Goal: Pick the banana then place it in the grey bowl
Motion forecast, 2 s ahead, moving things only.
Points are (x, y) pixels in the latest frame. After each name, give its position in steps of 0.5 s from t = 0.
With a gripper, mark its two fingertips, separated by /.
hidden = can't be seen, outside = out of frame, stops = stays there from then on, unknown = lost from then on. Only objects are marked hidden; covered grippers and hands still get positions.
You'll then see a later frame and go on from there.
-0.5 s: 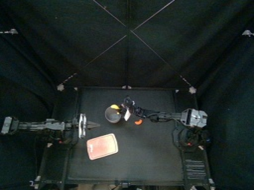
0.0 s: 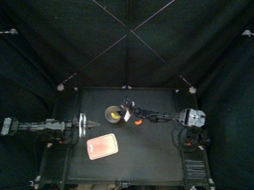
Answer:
right gripper: (117, 107)/(115, 112) (128, 116)/(127, 123) (135, 121)/(135, 127) stops

